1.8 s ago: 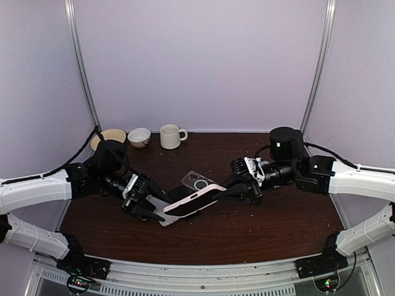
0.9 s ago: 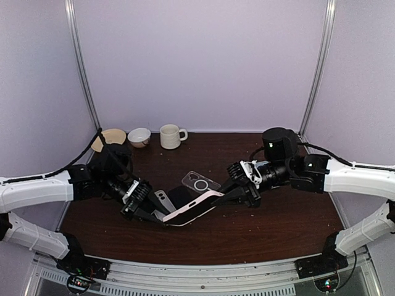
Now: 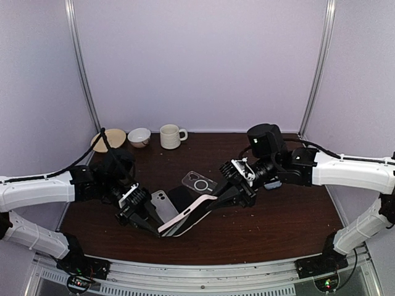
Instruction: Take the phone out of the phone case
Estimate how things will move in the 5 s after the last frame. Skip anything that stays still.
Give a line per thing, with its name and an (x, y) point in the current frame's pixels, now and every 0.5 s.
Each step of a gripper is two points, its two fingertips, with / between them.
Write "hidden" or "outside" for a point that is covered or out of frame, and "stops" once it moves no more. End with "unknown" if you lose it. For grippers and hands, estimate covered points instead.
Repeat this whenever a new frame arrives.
black smartphone: (188, 217) (186, 220) (188, 221) (189, 218) (190, 212) (191, 203) (192, 192) (196, 161) (200, 129) (196, 101) (182, 103)
light pink phone case: (188, 215) (185, 218) (188, 220) (188, 217) (190, 210) (191, 202) (192, 190) (196, 159) (200, 129) (196, 101) (182, 103)
robot's left gripper: (165, 228)/(160, 234) (164, 232)/(159, 237) (166, 233)/(163, 237) (167, 227)/(163, 232) (168, 211)/(163, 225) (162, 177)/(162, 200) (144, 141)/(153, 164) (142, 138)/(152, 161) (144, 135)/(154, 157) (148, 131)/(153, 153) (148, 128)/(150, 149)
robot's right gripper: (205, 208)/(204, 206) (203, 211)/(202, 209) (205, 212)/(203, 209) (205, 211)/(204, 209) (205, 210)/(203, 207) (205, 194)/(204, 192) (205, 190)/(205, 187) (209, 160)/(210, 158) (217, 133)/(219, 132) (217, 102)/(218, 101) (203, 106)/(204, 106)

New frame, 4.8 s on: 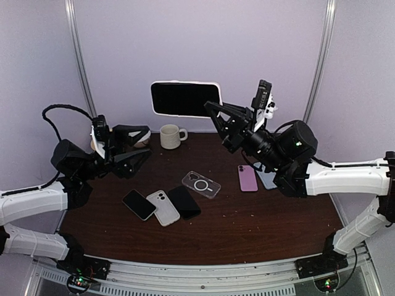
black smartphone: (186, 99) (172, 112) (166, 121) (170, 127) (173, 133) (176, 143) (180, 170) (181, 182) (180, 187) (184, 200) (183, 202)
light pink phone case: (186, 99) (172, 112) (166, 120) (170, 126) (173, 132) (176, 142) (180, 170) (181, 182) (180, 186) (184, 199) (183, 201)
robot's left gripper: (148, 128)/(150, 150) (147, 127)/(148, 145) (148, 127)/(147, 142) (150, 133)/(147, 141) (150, 138)/(149, 141) (162, 147)/(162, 149) (164, 174)/(164, 177) (166, 183)/(165, 186) (165, 186)/(165, 189) (159, 194)/(152, 213) (160, 202)/(153, 216)
robot's right gripper: (208, 103)/(209, 102) (196, 114)/(196, 113) (189, 121)/(190, 120) (186, 125)/(186, 124) (186, 130)/(188, 124) (198, 157)/(211, 135) (209, 196)/(214, 166) (200, 198)/(199, 183) (196, 190)/(196, 189) (202, 202)/(202, 200) (202, 204)/(202, 202)

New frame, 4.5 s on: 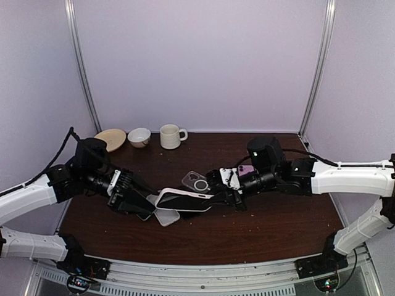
black smartphone: (184, 200) (183, 202) (182, 202) (182, 203) (180, 210) (179, 219) (178, 226) (180, 227) (182, 220) (178, 207) (194, 185)
light pink phone case: (184, 200) (183, 201) (182, 201) (182, 202) (180, 209) (178, 217) (177, 224) (178, 225) (181, 217) (178, 203) (194, 182)
robot's left gripper: (158, 195)/(151, 214) (160, 203)/(153, 217) (160, 203)/(156, 213) (160, 205)/(157, 212) (158, 215)/(154, 221) (156, 222)/(152, 228) (153, 229)/(148, 234) (155, 228)/(150, 234) (168, 210)/(162, 225) (169, 183)/(167, 205) (156, 166)/(158, 184)
robot's right gripper: (203, 202)/(202, 200) (202, 204)/(201, 202) (200, 204)/(200, 202) (200, 206)/(200, 204) (199, 212)/(198, 210) (198, 216)/(197, 215) (196, 223)/(195, 221) (197, 224)/(195, 222) (198, 218)/(197, 216) (195, 206)/(195, 204) (211, 189)/(211, 187)

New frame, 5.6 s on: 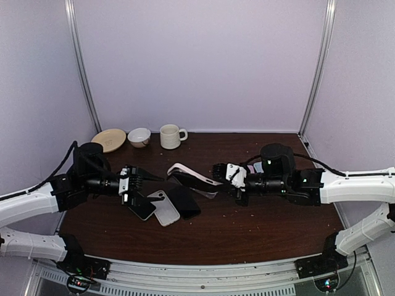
black smartphone: (194, 182) (191, 187) (187, 196) (187, 208) (188, 215) stops
light pink phone case: (195, 178) (191, 183) (188, 193) (189, 206) (191, 214) (191, 215) (190, 216) (190, 215) (189, 213) (202, 203) (207, 200)
robot's left gripper: (164, 180)/(163, 199) (166, 179)/(165, 196) (168, 191)/(168, 192) (173, 209)/(173, 211) (175, 214)/(174, 216) (174, 215)/(174, 217) (174, 215)/(174, 217) (174, 215)/(173, 217) (173, 214)/(172, 216) (171, 213)/(170, 215) (172, 209)/(172, 211)
robot's right gripper: (210, 186)/(211, 185) (207, 192)/(207, 190) (201, 198)/(201, 194) (198, 209)/(200, 182) (177, 206)/(185, 183) (176, 204)/(186, 182) (171, 209)/(180, 186) (175, 208)/(185, 185) (191, 214)/(201, 194) (210, 219)/(221, 200) (226, 209)/(236, 188)

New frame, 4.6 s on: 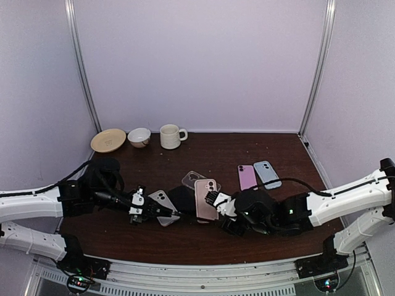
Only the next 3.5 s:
black smartphone: (186, 216) (188, 213) (189, 212) (208, 192) (230, 188) (231, 198) stops
robot's left gripper: (171, 212)/(170, 214) (173, 209)/(172, 212) (175, 209)/(174, 211) (177, 190)/(175, 217) (175, 179)/(176, 208) (172, 171)/(175, 201) (154, 147)/(164, 174) (148, 142)/(161, 168)
robot's right gripper: (215, 221)/(226, 202) (223, 212)/(231, 189) (205, 219)/(206, 213) (217, 204)/(218, 203) (236, 195)/(237, 195) (229, 200)/(249, 199) (242, 163)/(266, 157) (242, 155)/(267, 149)

